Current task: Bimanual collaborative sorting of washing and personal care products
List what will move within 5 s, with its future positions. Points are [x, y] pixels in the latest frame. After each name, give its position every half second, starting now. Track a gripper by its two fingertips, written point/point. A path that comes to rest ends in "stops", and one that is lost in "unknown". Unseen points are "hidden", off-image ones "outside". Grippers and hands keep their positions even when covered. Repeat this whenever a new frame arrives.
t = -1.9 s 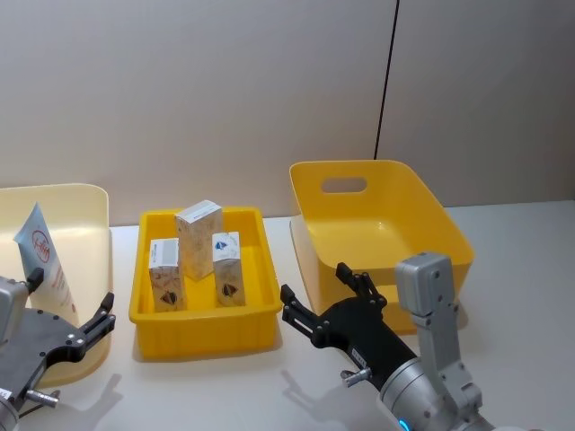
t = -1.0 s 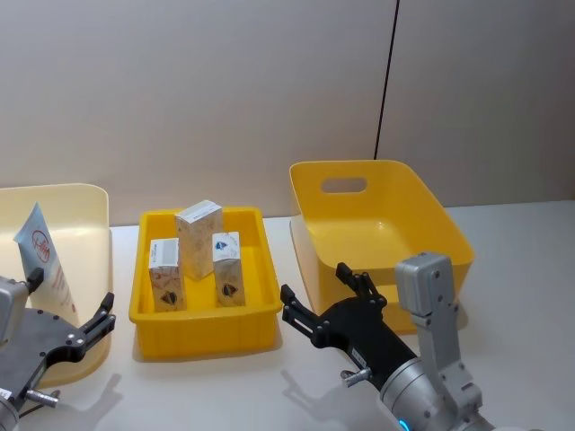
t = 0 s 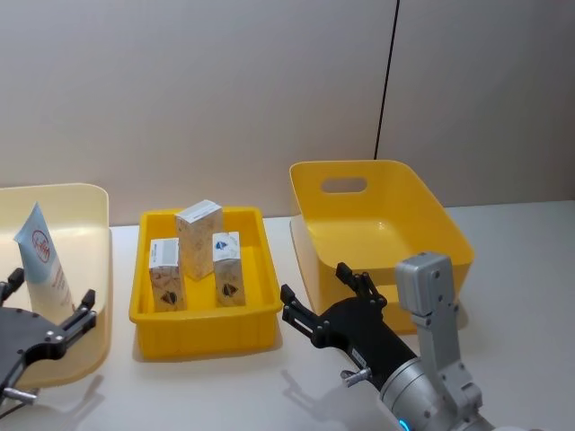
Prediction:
blue and white cleanser tube: [49, 267] [49, 267] [49, 267] [49, 267] [51, 267] [59, 267] [61, 263] [53, 254] [45, 208] [61, 185] [104, 197]
robot's left gripper: [16, 268]/[86, 289] outside/[54, 284] outside/[56, 276] [11, 257]/[72, 263] [22, 249]/[83, 255] [37, 246]/[77, 250] [48, 247]/[66, 249] [38, 227]/[54, 229] [23, 172]/[39, 176] [48, 152]/[62, 157] [94, 162]/[106, 169]

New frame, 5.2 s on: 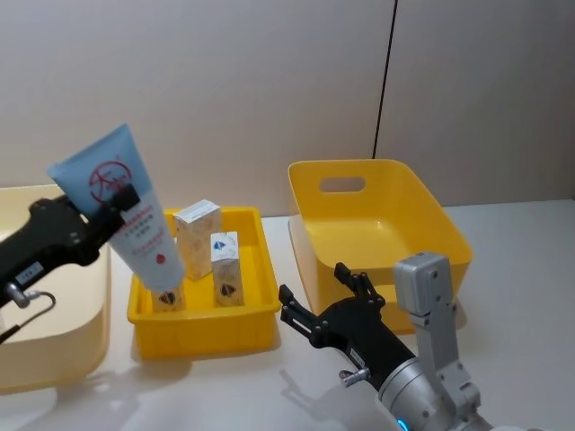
blue and white cleanser tube: [125, 207] [163, 234] [177, 245] stops
robot's left gripper: [118, 174]/[128, 181] [165, 202]/[173, 211] [178, 212]/[185, 221] [177, 215]/[185, 223] stops
robot's right gripper: [283, 292]/[339, 269] [281, 294]/[335, 268] [278, 298]/[327, 268] [284, 312]/[322, 277] [294, 319]/[320, 280] [294, 288]/[324, 251] [266, 275]/[305, 234] [228, 291]/[267, 243] [205, 294]/[246, 245] [178, 305]/[218, 255] [160, 302]/[200, 252]

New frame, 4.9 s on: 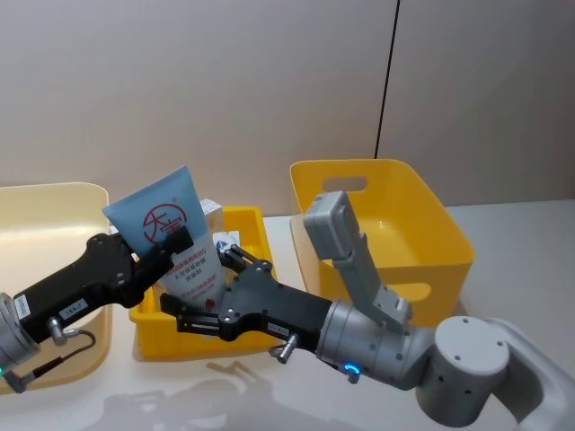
blue and white cleanser tube: [176, 250] [174, 249] [173, 250] [174, 250] [177, 248] [213, 233] [280, 217] [331, 172] [364, 150] [376, 161] [378, 181]
robot's left gripper: [175, 216]/[182, 224] [174, 216]/[182, 224] [174, 216]/[182, 224] [175, 214]/[185, 226] [169, 205]/[194, 234] stops
robot's right gripper: [164, 303]/[204, 254] [154, 296]/[189, 253] [154, 289]/[181, 256] [156, 287]/[180, 258] [157, 285]/[178, 260] [185, 268]/[205, 246] [247, 246]/[268, 228] [295, 192]/[319, 179] [332, 162]/[358, 153] [351, 179]/[377, 172] [357, 200]/[382, 195]

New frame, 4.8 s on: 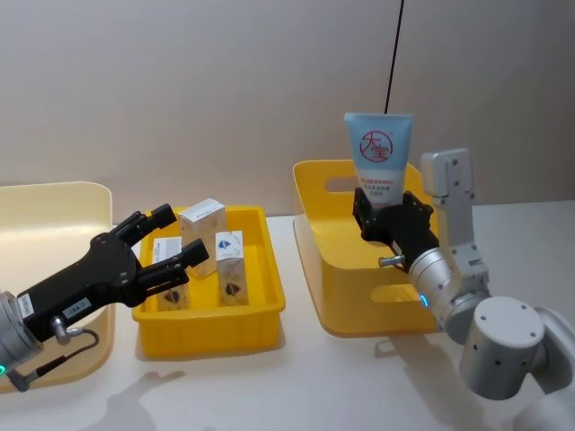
blue and white cleanser tube: [379, 176] [376, 189] [366, 210] [355, 230] [348, 231] [343, 233] stops
robot's left gripper: [165, 203]/[196, 238] [165, 203]/[196, 238] [165, 203]/[196, 238] [165, 203]/[196, 238] [165, 203]/[196, 238] [165, 203]/[196, 238] [165, 203]/[196, 238] [160, 215]/[196, 247] [142, 236]/[188, 266] [116, 252]/[169, 280] [84, 261]/[144, 288]
robot's right gripper: [356, 194]/[382, 188] [356, 207]/[381, 202] [346, 213]/[387, 205] [340, 216]/[392, 206] [337, 206]/[389, 195] [328, 174]/[383, 162] [326, 160]/[381, 147] [317, 187]/[371, 173] [298, 242]/[353, 223] [284, 290]/[339, 266] [283, 293]/[338, 269]

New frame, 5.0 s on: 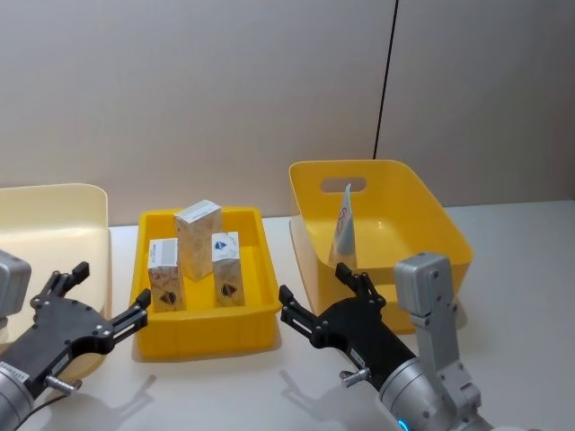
soap box with blue logo: [228, 268] [228, 268] [228, 268] [228, 268] [228, 268] [228, 268] [228, 268] [228, 268] [226, 265] [222, 262] [219, 258]
robot's left gripper: [84, 261]/[144, 288] [47, 267]/[114, 292] [36, 268]/[104, 292] stops
robot's right gripper: [283, 293]/[338, 269] [283, 292]/[339, 269] [273, 286]/[328, 261] [255, 276]/[309, 250] [231, 273]/[285, 246] [214, 275]/[267, 250] [203, 275]/[255, 251] [200, 272]/[251, 249] [197, 266]/[247, 243] [205, 260]/[236, 245] [210, 253]/[232, 242]

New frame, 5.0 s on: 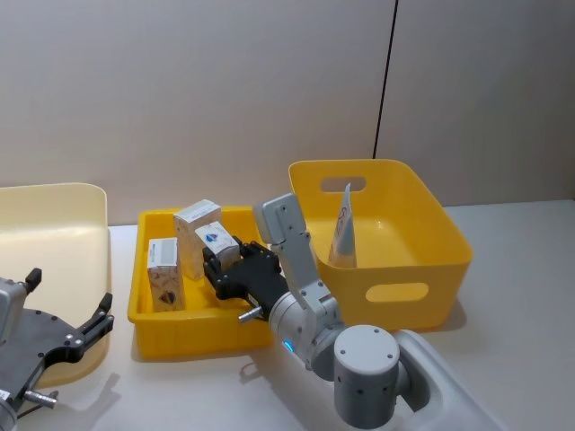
soap box with blue logo: [219, 258] [224, 221] [252, 168] [305, 125] [370, 106] [429, 117] [456, 157] [439, 185] [420, 205] [406, 221] [397, 243]
robot's right gripper: [210, 253]/[232, 242] [213, 222]/[236, 211] [236, 164]/[261, 154] [293, 121]/[321, 113] [364, 104]/[395, 98] [421, 113]/[454, 110] [444, 154]/[475, 152] [432, 182]/[462, 180] [404, 192]/[432, 190] [389, 210]/[416, 208] [374, 218]/[415, 215]

